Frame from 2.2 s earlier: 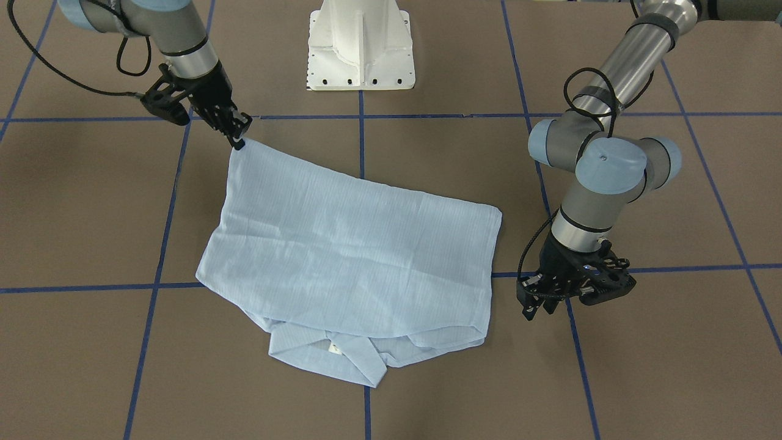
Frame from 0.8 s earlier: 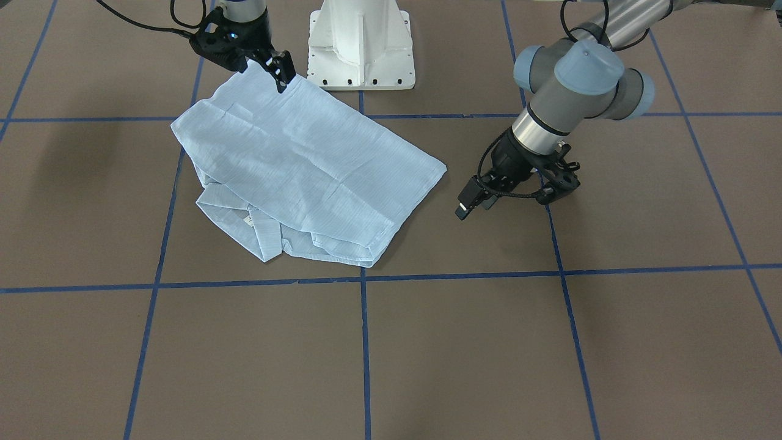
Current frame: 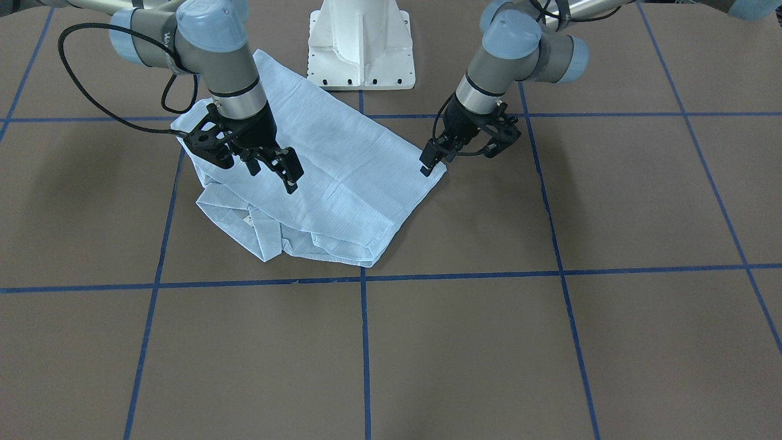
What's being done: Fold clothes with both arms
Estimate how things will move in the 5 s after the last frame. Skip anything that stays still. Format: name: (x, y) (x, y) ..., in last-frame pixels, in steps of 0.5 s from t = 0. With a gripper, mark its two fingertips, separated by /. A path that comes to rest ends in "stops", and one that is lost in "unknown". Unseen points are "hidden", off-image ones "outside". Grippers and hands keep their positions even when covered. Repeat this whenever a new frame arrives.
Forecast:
light blue shirt: (304, 170) (304, 170) (307, 172) (344, 198) (377, 222) (391, 238) (398, 246) stops
robot's left gripper: (445, 162)/(424, 174) (435, 152)/(414, 164) (430, 161)/(421, 166) (452, 195)/(452, 195) (499, 301)/(499, 301) (503, 328)/(491, 336) (508, 280)/(478, 296) (511, 275)/(482, 291) (515, 276)/(486, 292) (521, 277)/(493, 294) (522, 278)/(494, 295)
robot's right gripper: (292, 192)/(258, 176) (286, 201)/(252, 184) (286, 201)/(253, 184) (286, 201)/(253, 184) (286, 200)/(253, 183) (311, 187)/(280, 170) (341, 157)/(316, 141) (349, 147)/(330, 127) (350, 141)/(333, 120) stops

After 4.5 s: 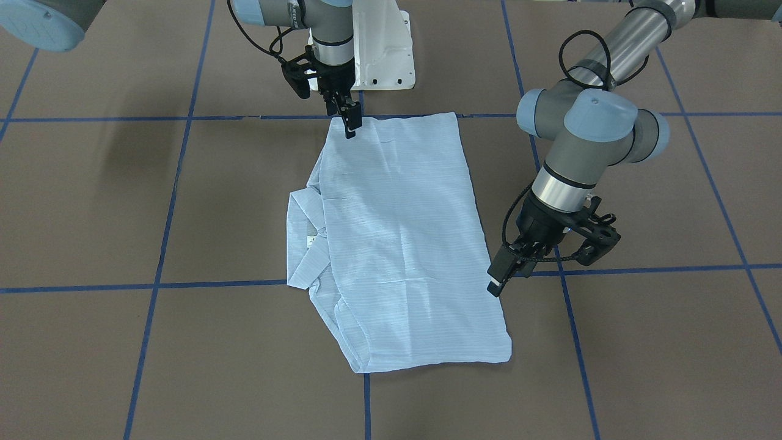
robot's left gripper: (522, 277)/(493, 294) (522, 278)/(494, 295) (522, 278)/(493, 294) (520, 277)/(492, 293) (518, 274)/(489, 290) (486, 217)/(461, 229) (453, 144)/(432, 157) (445, 118)/(426, 132) stops
robot's right gripper: (350, 138)/(333, 117) (349, 142)/(332, 121) (350, 144)/(335, 125) (345, 137)/(342, 134) (346, 135)/(346, 134) (344, 129)/(344, 129) (342, 129)/(342, 128) (343, 128)/(341, 125) (346, 133)/(337, 122) stops

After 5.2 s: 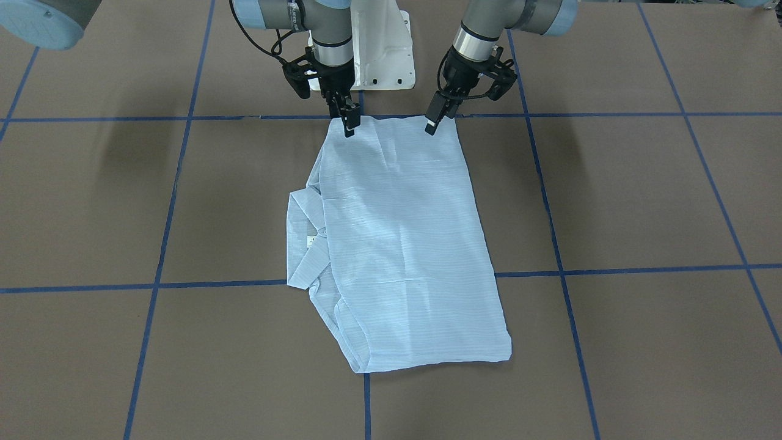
light blue shirt: (398, 246) (398, 246) (398, 246) (398, 246) (398, 246) (398, 246) (398, 246) (398, 246) (398, 246) (400, 259) (402, 272)
robot's left gripper: (447, 120)/(429, 134) (447, 120)/(429, 134) (447, 120)/(429, 134) (447, 120)/(429, 134) (451, 122)/(434, 138) (459, 124)/(443, 141) (460, 123)/(444, 140) (453, 117)/(440, 132) (447, 127)/(446, 129) (437, 110)/(437, 110) (456, 174)/(456, 174)
robot's right gripper: (349, 137)/(336, 120) (352, 139)/(338, 121) (354, 141)/(343, 128) (352, 141)/(352, 141) (356, 140)/(356, 140) (355, 140)/(355, 140) (355, 140)/(355, 140) (356, 140)/(356, 139) (357, 139)/(357, 138) (354, 134)/(354, 133) (375, 187)/(375, 187)

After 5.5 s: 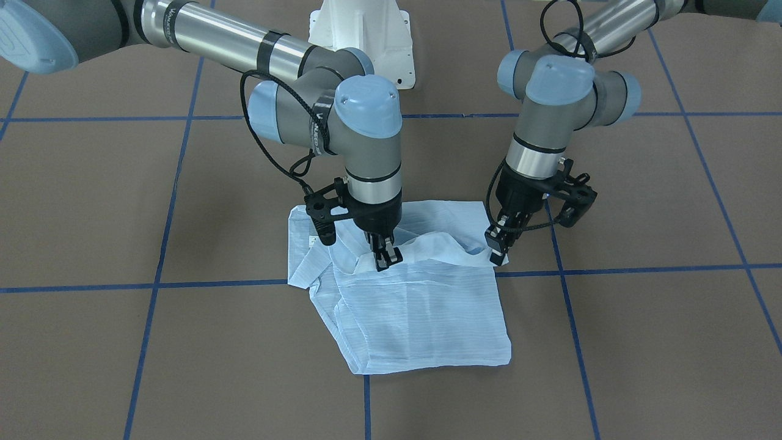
light blue shirt: (403, 285) (405, 295) (407, 305) stops
robot's left gripper: (495, 261)/(495, 261) (504, 315)/(503, 315) (504, 345)/(503, 346) (505, 359)/(503, 361) (522, 345)/(494, 369) (564, 310)/(525, 318) (687, 267)/(638, 258) outside/(773, 198) outside outside outside
robot's right gripper: (383, 266)/(383, 265) (374, 300)/(373, 300) (357, 326)/(357, 325) (355, 342)/(354, 340) (357, 373)/(338, 337) (268, 365)/(230, 334) (92, 320)/(42, 306) outside outside outside outside

